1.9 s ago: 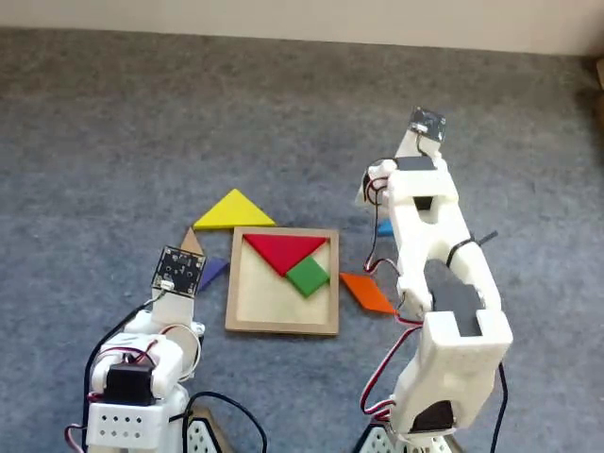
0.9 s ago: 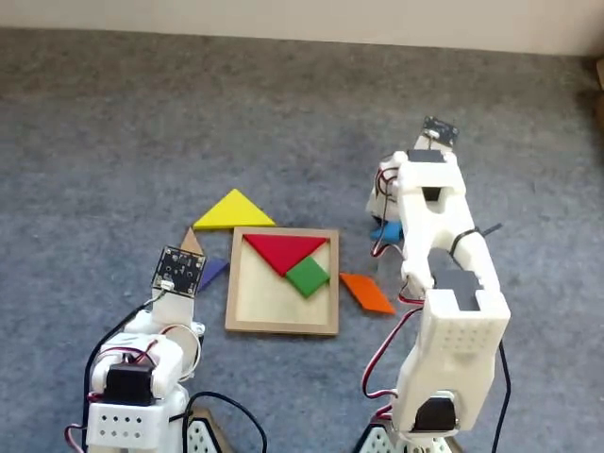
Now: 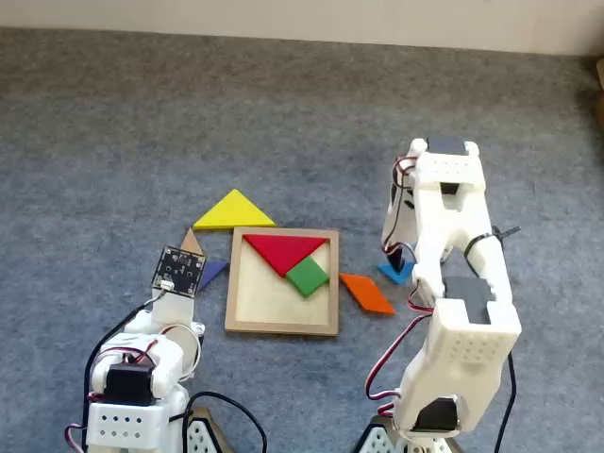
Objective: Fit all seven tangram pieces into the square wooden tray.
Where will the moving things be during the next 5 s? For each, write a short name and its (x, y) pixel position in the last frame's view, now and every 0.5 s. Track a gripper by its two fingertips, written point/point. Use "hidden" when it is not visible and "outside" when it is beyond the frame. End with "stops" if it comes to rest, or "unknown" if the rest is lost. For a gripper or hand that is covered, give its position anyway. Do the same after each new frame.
small light blue triangle: (396, 272) (396, 272) (395, 272) (396, 275) (398, 279) (402, 283) (407, 292) (406, 295) (396, 281) (384, 268) (361, 264)
right gripper: (397, 269)/(421, 266) (401, 268)/(427, 266) (407, 269)/(427, 261) (400, 278)/(419, 265) (394, 285)/(413, 271) (395, 286)/(415, 274) (400, 292)/(419, 282) (399, 295)/(417, 286) (389, 281)/(408, 273) (376, 270)/(395, 262) (352, 267)/(372, 259)

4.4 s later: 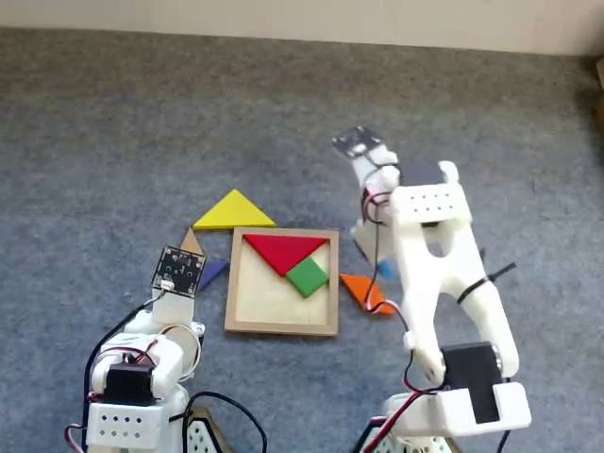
small light blue triangle: (389, 269) (366, 265) (342, 261) (319, 258) (319, 260) (324, 259) (327, 255) (323, 258) stops
right gripper: (380, 271)/(400, 262) (357, 267)/(377, 260) (334, 264)/(353, 257) (311, 260)/(329, 254) (311, 262)/(329, 256) (311, 260)/(331, 255) (324, 249)/(343, 244) (324, 253)/(341, 248) (320, 267)/(334, 261) (327, 269)/(341, 263) (350, 284)/(364, 278)

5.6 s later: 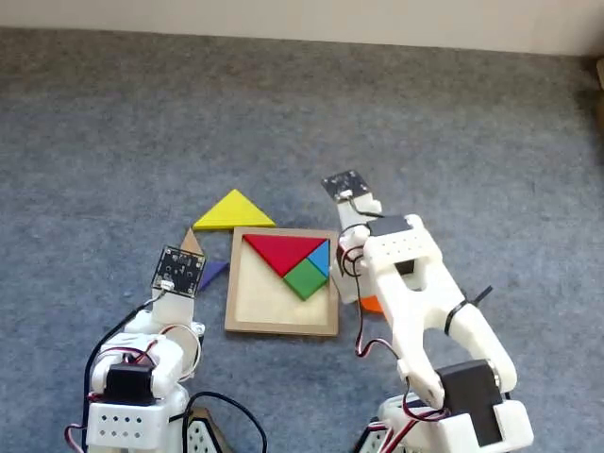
left gripper: (176, 281)/(183, 282) (176, 281)/(183, 282) (176, 281)/(183, 282) (176, 281)/(183, 282) (176, 281)/(183, 282) (176, 281)/(183, 282) (176, 281)/(183, 282) (171, 277)/(179, 279) (164, 271)/(171, 275) (150, 243)/(159, 247) (159, 228)/(214, 237)
right gripper: (353, 298)/(367, 293) (354, 301)/(368, 295) (358, 303)/(372, 297) (308, 147)/(336, 134) (274, 151)/(300, 133) (362, 243)/(390, 233) (384, 283)/(410, 277) (386, 300)/(410, 294) (385, 309)/(408, 302) stops

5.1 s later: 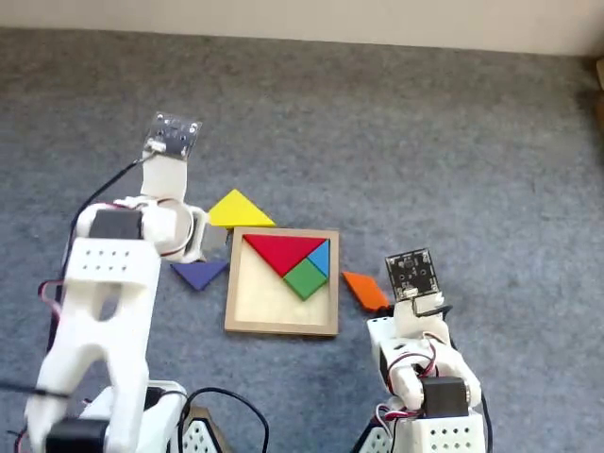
large yellow triangle: (234, 213) (230, 215) (225, 216) (197, 222) (153, 231) (153, 231) (152, 232) (151, 233) (151, 233) (149, 235) (137, 240)
small brown triangle: (191, 248) (191, 249) (191, 250) (188, 252) (183, 256) (183, 256) (183, 256) (183, 256) (183, 256) (182, 259) (172, 271)
left gripper: (162, 226)/(228, 236) (176, 217)/(239, 226) (190, 208)/(250, 216) (170, 207)/(227, 218) (128, 210)/(183, 228) (123, 208)/(187, 215) (113, 231)/(170, 250) (91, 225)/(151, 244) (118, 208)/(165, 219) (171, 218)/(190, 222) (155, 247)/(169, 250)

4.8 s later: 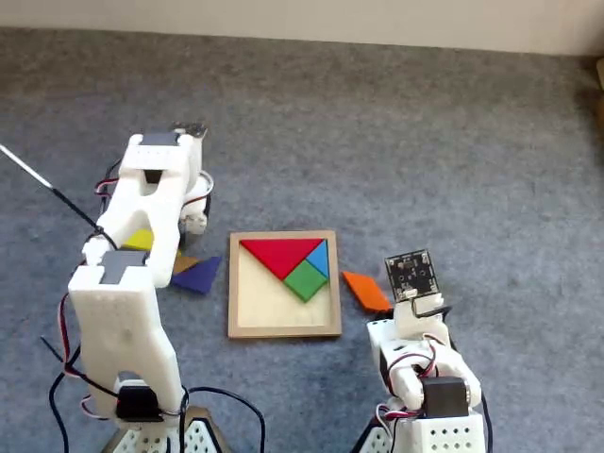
large yellow triangle: (147, 238) (120, 244) (126, 239) (126, 239) (126, 239) (124, 239) (127, 240) (137, 236) (137, 237) (151, 233) (166, 229)
small brown triangle: (179, 263) (162, 281) (159, 285) stops
left gripper: (173, 240)/(187, 243) (129, 259)/(141, 261) (98, 264)/(113, 268) (102, 238)/(159, 229) (101, 241)/(171, 224) (102, 239)/(161, 230) (108, 234)/(158, 232) (120, 227)/(167, 224) (107, 238)/(163, 234) (126, 231)/(172, 231) (146, 225)/(181, 229)

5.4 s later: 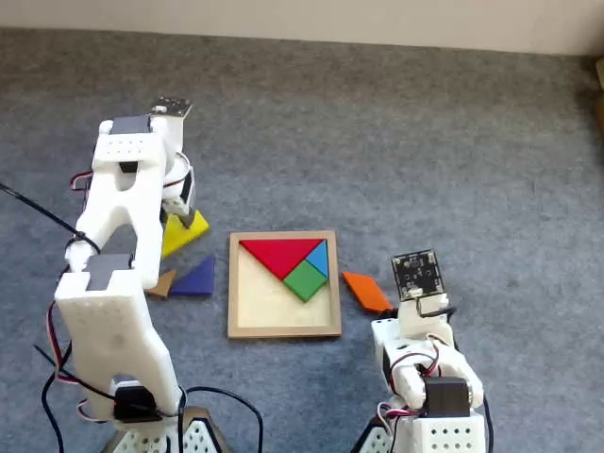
large yellow triangle: (177, 226) (178, 227) (178, 227) (176, 227) (174, 227) (177, 232) (204, 253) (231, 275) (253, 291) stops
left gripper: (161, 220)/(188, 226) (158, 222)/(195, 229) (154, 225)/(203, 232) (160, 222)/(198, 229) (165, 219)/(193, 225) (176, 222)/(195, 228) (206, 244)/(229, 254) (237, 266)/(263, 281) (259, 280)/(288, 298) (247, 260)/(278, 278) (235, 240)/(269, 259)

